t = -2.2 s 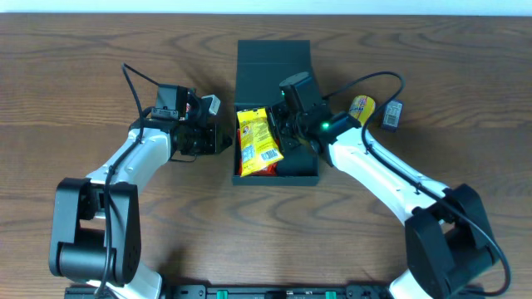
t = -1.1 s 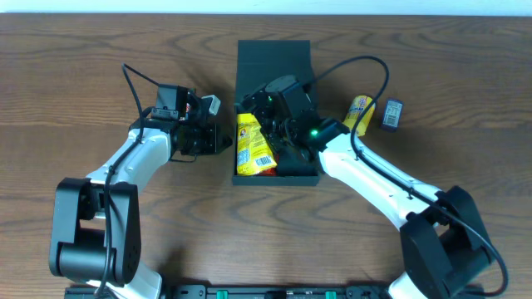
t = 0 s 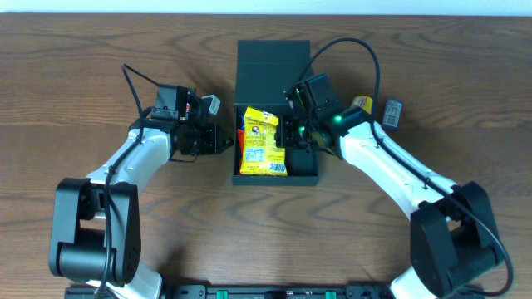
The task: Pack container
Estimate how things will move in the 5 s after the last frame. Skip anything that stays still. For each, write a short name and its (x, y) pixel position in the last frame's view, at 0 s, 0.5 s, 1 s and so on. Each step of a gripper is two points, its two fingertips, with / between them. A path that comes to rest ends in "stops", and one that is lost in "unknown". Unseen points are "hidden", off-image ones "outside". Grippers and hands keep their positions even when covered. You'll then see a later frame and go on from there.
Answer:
robot's left gripper: (226, 142)/(232, 142) (226, 142)/(232, 142) (226, 142)/(232, 142) (226, 142)/(232, 142) (226, 142)/(232, 142) (226, 142)/(232, 142) (226, 142)/(232, 142) (226, 142)/(232, 142) (226, 142)/(232, 142) (223, 142)/(233, 142) (214, 143)/(242, 141)
robot's right gripper: (277, 138)/(277, 138) (290, 143)/(290, 143) (286, 140)/(286, 140) (273, 144)/(273, 144) (281, 145)/(281, 145) (280, 129)/(280, 129) (265, 137)/(265, 137) (255, 138)/(255, 138) (281, 73)/(299, 70) (343, 74)/(381, 84) (344, 98)/(377, 110)

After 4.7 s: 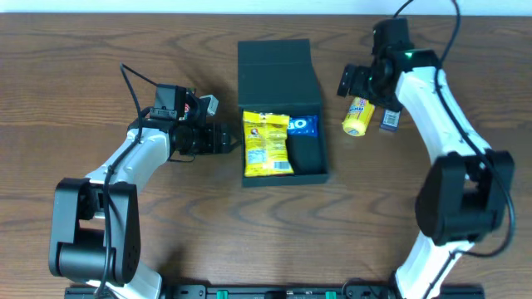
yellow Mentos bottle: (359, 115) (359, 115) (355, 115) (359, 91) (350, 105) (335, 127) (322, 138) (309, 149) (301, 154) (295, 155) (293, 156)
robot's left gripper: (214, 143)/(241, 141) (214, 143)/(242, 141) (214, 143)/(242, 141) (214, 142)/(242, 141) (213, 142)/(241, 140) (213, 140)/(241, 139) (213, 141)/(241, 140) (213, 141)/(241, 140) (226, 140)/(226, 140) stops
robot's right gripper: (343, 91)/(380, 103) (342, 105)/(372, 116) (345, 111)/(364, 119) (351, 92)/(371, 97) (339, 95)/(360, 95) (296, 144)/(315, 140) (288, 149)/(317, 147) (297, 120)/(309, 120) (346, 142)/(346, 142) (327, 170)/(327, 170) (323, 170)/(323, 170)

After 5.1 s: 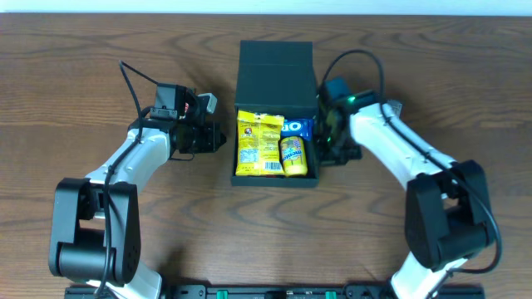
small blue box with barcode: (392, 115) (391, 115) (391, 115) (391, 115) (391, 115) (390, 115) (390, 116) (393, 112) (393, 88) (341, 94) (312, 146)
robot's left gripper: (224, 139)/(224, 139) (224, 146)/(224, 146) (232, 152)/(232, 152) stops
robot's right gripper: (327, 162)/(327, 162) (406, 113)/(406, 113) (407, 117)/(407, 117) (405, 107)/(406, 108) (388, 99)/(411, 114) (381, 110)/(402, 121) (380, 118)/(400, 126) (384, 123)/(397, 127) (390, 86)/(405, 89) (327, 114)/(341, 114) (302, 163)/(316, 159)

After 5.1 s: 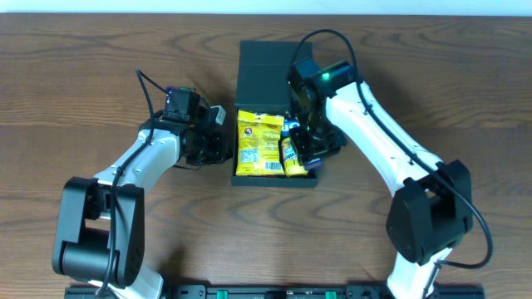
robot's left gripper: (230, 154)/(231, 154) (230, 154)/(231, 154) (230, 155)/(230, 155) (230, 157)/(230, 157) (230, 157)/(230, 157) (230, 157)/(230, 157) (230, 157)/(230, 157) (224, 134)/(225, 134) (177, 96)/(214, 99) (176, 96)/(204, 99) (180, 101)/(204, 103)
robot's right gripper: (304, 163)/(318, 160) (312, 154)/(326, 149) (302, 159)/(330, 150) (307, 159)/(331, 151) (302, 153)/(302, 153) (303, 167)/(303, 167) (300, 149)/(300, 149) (306, 114)/(319, 112) (320, 88)/(350, 91) stops

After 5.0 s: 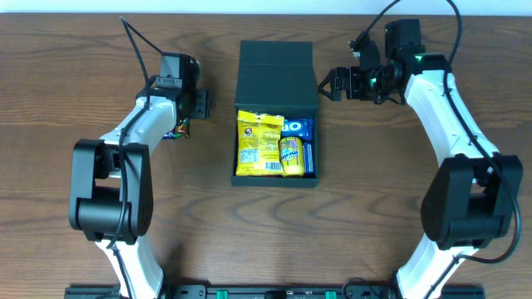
red and green KitKat bar: (185, 111) (185, 111) (185, 111) (185, 111) (185, 111) (185, 111) (187, 110) (191, 107) (218, 97) (261, 96) (293, 128)
robot's left gripper: (180, 101)/(204, 104) (183, 99)/(204, 101) (181, 96)/(203, 97) (180, 96)/(202, 97) (176, 98)/(196, 98) (182, 101)/(201, 101) (186, 97)/(196, 97) (187, 95)/(193, 95) (208, 81)/(215, 81) (264, 82)/(270, 81) (291, 111)/(297, 110)
robot's right gripper: (320, 89)/(350, 90) (320, 89)/(350, 90) (320, 88)/(350, 90) (320, 87)/(350, 88) (320, 88)/(350, 89) (320, 88)/(350, 89) (320, 87)/(350, 89) (320, 87)/(350, 88) (341, 81)/(370, 86) (364, 77)/(394, 87) (368, 78)/(397, 88)

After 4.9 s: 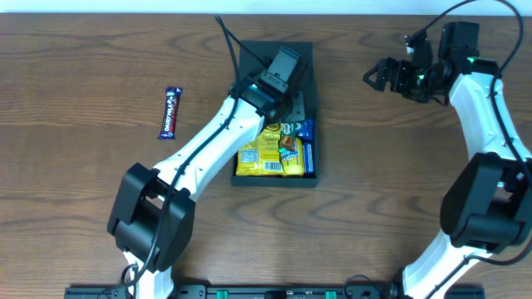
red and green KitKat bar: (290, 123) (304, 147) stops
robot's left gripper: (287, 108)/(294, 108) (302, 133)/(308, 132) (303, 127)/(309, 126) (302, 127)/(309, 126) (292, 123)/(327, 121) (233, 85)/(272, 88) (137, 84)/(177, 77) (150, 85)/(187, 89) (162, 95)/(191, 100) (156, 98)/(184, 99) (159, 98)/(185, 99)

